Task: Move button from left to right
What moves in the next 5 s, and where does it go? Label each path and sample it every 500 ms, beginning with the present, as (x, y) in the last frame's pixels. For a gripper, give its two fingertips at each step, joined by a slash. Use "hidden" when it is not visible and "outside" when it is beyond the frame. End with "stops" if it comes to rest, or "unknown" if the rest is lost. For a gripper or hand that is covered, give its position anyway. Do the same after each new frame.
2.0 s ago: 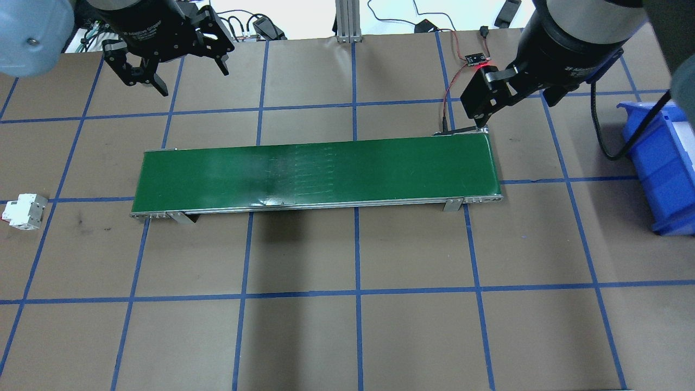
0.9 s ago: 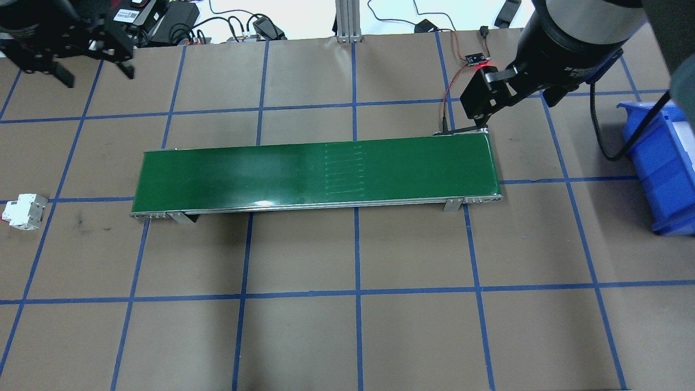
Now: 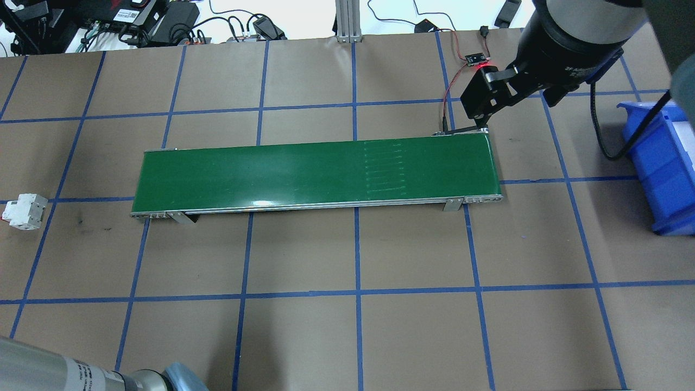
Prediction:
green push button: hidden hidden hidden hidden hidden hidden hidden (45, 166) (127, 150) (142, 159) (145, 162)
robot's left gripper: outside outside outside outside outside outside outside (49, 159)/(57, 159) (129, 151)/(137, 151) (143, 159)/(152, 158) (147, 161)/(159, 164)

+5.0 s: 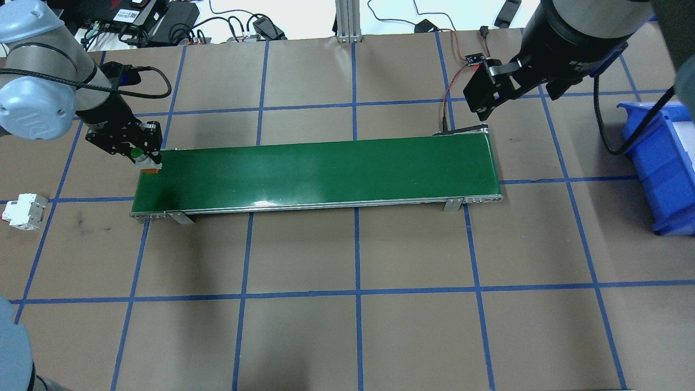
green push button: (144, 162) (154, 162) (164, 164) (191, 172) (209, 175) (228, 173) (250, 171) (266, 171) (281, 170) (308, 169) (329, 167)
robot's left gripper: (147, 162)/(159, 164) (152, 156)/(157, 166) (180, 158)/(180, 171) (197, 157)/(194, 192) (192, 156)/(190, 192) (186, 151)/(198, 185) (179, 159)/(216, 172) (167, 147)/(212, 148) (148, 108)/(205, 103) (132, 101)/(193, 96) (129, 99)/(191, 95)
robot's right gripper: (482, 112)/(548, 94) (482, 113)/(548, 95) (482, 113)/(548, 95) (482, 113)/(548, 95) (482, 113)/(548, 95) (480, 114)/(546, 96) (471, 116)/(533, 99) (450, 112)/(504, 105) (467, 111)/(517, 109) (440, 117)/(488, 118) (405, 117)/(451, 121)

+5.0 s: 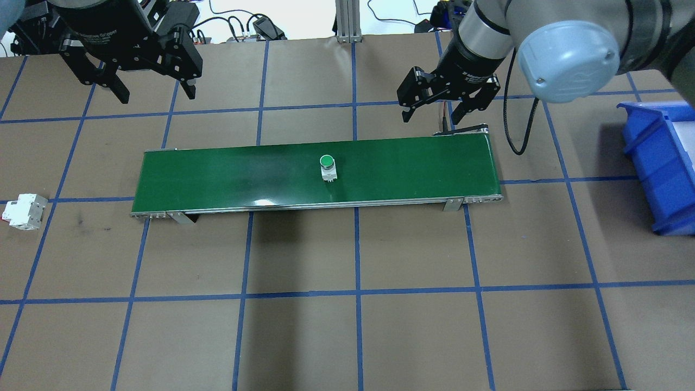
green push button: (328, 167) (349, 167) (371, 166) (391, 165) (411, 164) (424, 158) (448, 134) (540, 111) (655, 110) hidden hidden
robot's right gripper: (407, 117)/(453, 121) (385, 119)/(428, 125) (371, 130)/(411, 139) (374, 143)/(414, 151) (405, 164)/(411, 165) (415, 172)/(415, 172) (436, 148)/(436, 148) (539, 110)/(539, 110) (685, 121)/(685, 121) outside outside

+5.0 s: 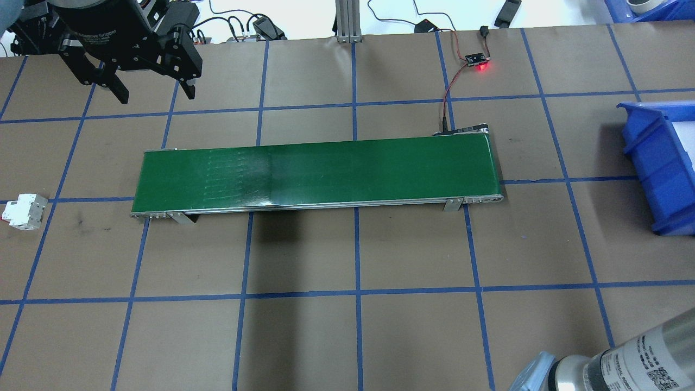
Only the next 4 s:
robot's right gripper: outside outside outside outside outside (659, 112)/outside (531, 98)/(596, 102) (479, 106)/(544, 111) (476, 107)/(540, 110)

